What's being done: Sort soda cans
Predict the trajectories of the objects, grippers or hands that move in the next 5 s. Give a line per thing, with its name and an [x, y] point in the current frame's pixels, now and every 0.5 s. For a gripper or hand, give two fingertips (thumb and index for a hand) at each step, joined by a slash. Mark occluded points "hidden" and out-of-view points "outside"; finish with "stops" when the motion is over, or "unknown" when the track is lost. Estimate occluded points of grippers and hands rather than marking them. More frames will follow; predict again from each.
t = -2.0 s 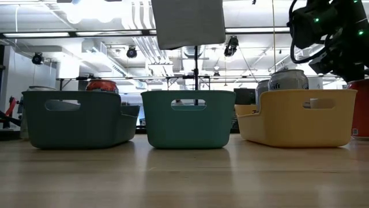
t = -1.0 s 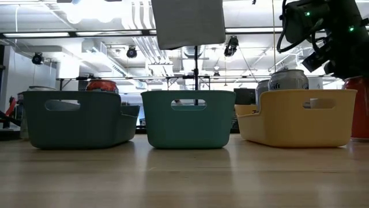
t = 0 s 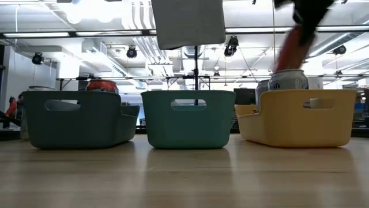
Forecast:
red Coca-Cola can: [294, 51] [249, 40] [197, 42] [144, 56] [113, 71] [98, 77] [95, 72] [93, 71] [93, 69] [96, 63] [99, 57]
left gripper: outside outside [69, 8]/[72, 4] outside outside [24, 12]/[27, 9] [48, 43]/[51, 39] [77, 46]/[80, 41] [89, 54]/[93, 46] [100, 57]/[95, 41] [110, 60]/[98, 36]
right gripper: [303, 45]/[298, 36] [254, 35]/[253, 28] [205, 35]/[204, 27] [155, 46]/[156, 39] [124, 63]/[130, 56] [108, 72]/[120, 64] [108, 68]/[119, 60] [107, 66]/[118, 59] [107, 65]/[118, 58] [110, 58]/[121, 53] [113, 52]/[123, 47]

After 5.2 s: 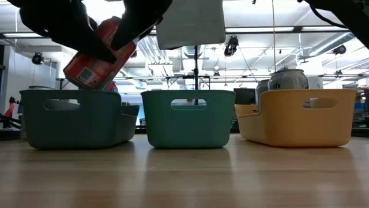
red Coca-Cola can: [100, 54] [101, 54] [98, 50] [90, 55] [86, 63] [83, 71] [81, 79] [84, 85] [82, 94] [75, 105] [74, 106]
left gripper: [115, 61]/[99, 34] [117, 60]/[100, 34] [115, 55]/[102, 37] [110, 57]/[98, 48] [105, 64]/[95, 57] [102, 72]/[92, 65] [98, 80]/[90, 73] [103, 86]/[93, 80] [107, 85]/[96, 81] [104, 79]/[92, 77] [91, 71]/[82, 68]
right gripper: [114, 49]/[125, 45] [114, 48]/[125, 44] [120, 26]/[131, 33] outside outside outside [83, 27]/[92, 31] [80, 44]/[88, 48] [78, 57]/[86, 60] [78, 67]/[85, 69] outside

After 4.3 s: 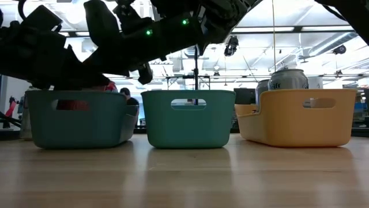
dark gray-green plastic bin: [82, 120] [82, 120] [81, 120] [81, 120] [81, 120] [81, 120] [81, 120] [80, 120] [75, 120] [70, 120] [69, 120]
left gripper: [109, 83]/[96, 81] [96, 74]/[86, 72] [84, 66]/[77, 63] [58, 68]/[57, 66] [51, 84]/[57, 81] [53, 92]/[61, 89] [58, 96]/[65, 93] [50, 97]/[58, 96] [48, 81]/[55, 80] [47, 65]/[52, 64] [44, 64]/[54, 64]
right gripper: [78, 67]/[85, 69] outside outside outside outside outside outside outside outside [184, 11]/[238, 8] [214, 7]/[261, 7]

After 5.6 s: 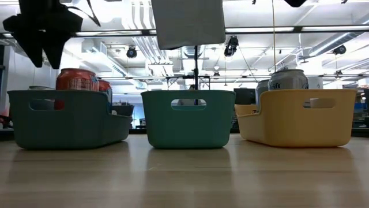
silver Diet Coke can: [38, 113] [38, 113] [38, 113] [38, 113] [41, 113] [46, 112] [58, 97] [100, 31] [142, 31] [178, 56] [181, 72]
left gripper: [39, 67]/[57, 69] [40, 69]/[63, 70] [39, 74]/[63, 75] [34, 87]/[61, 87] [33, 98]/[61, 98] [35, 102]/[63, 102] [46, 89]/[72, 88] [85, 28]/[105, 22] [127, 31]/[145, 18] [164, 49]/[183, 46] [166, 64]/[186, 62]
right gripper: [259, 0]/[296, 7] [240, 4]/[283, 14] [224, 18]/[269, 15] [216, 26]/[264, 18] [215, 27]/[264, 18] [216, 27]/[265, 18] [224, 25]/[267, 16] [255, 13]/[271, 5] [304, 5]/[324, 3] [320, 46]/[332, 48] [320, 51]/[331, 53]

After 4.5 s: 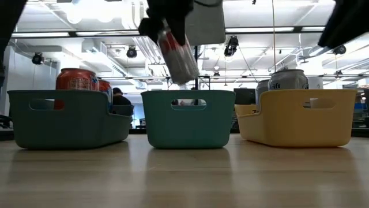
silver Diet Coke can: [178, 56] [181, 72] [183, 88] [185, 102] [185, 103] [184, 103] [184, 107] stops
left gripper: [164, 49]/[183, 46] [166, 64]/[186, 62] [169, 78]/[188, 79] [171, 90]/[190, 92] [170, 91]/[191, 94] [169, 91]/[192, 94] [167, 92]/[192, 95] [170, 90]/[193, 93] outside outside outside
right gripper: [320, 46]/[332, 48] [320, 51]/[331, 53] [320, 56]/[331, 57] [320, 60]/[330, 61] [318, 60]/[329, 62] [315, 61]/[332, 62] [313, 62]/[336, 62] [312, 61]/[337, 61] outside outside outside

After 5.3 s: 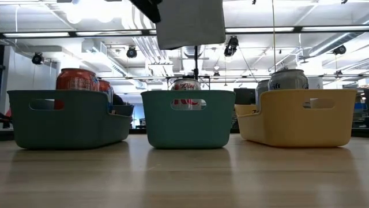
silver Diet Coke can: hidden hidden hidden hidden hidden hidden [302, 18] [209, 44] [196, 83] [198, 95] [199, 100]
green-labelled plastic bottle: hidden hidden hidden hidden hidden hidden hidden hidden hidden [3, 51] [52, 74]
left gripper: [156, 23]/[161, 2] [148, 25]/[156, 17] outside outside outside outside outside outside outside outside outside
right gripper: outside outside outside outside outside outside outside [203, 30]/[233, 39] [187, 74]/[216, 79] [187, 88]/[217, 90] [190, 92]/[219, 94]
human hand: outside outside outside outside outside outside outside outside outside [2, 51]/[9, 54] [53, 72]/[60, 76]

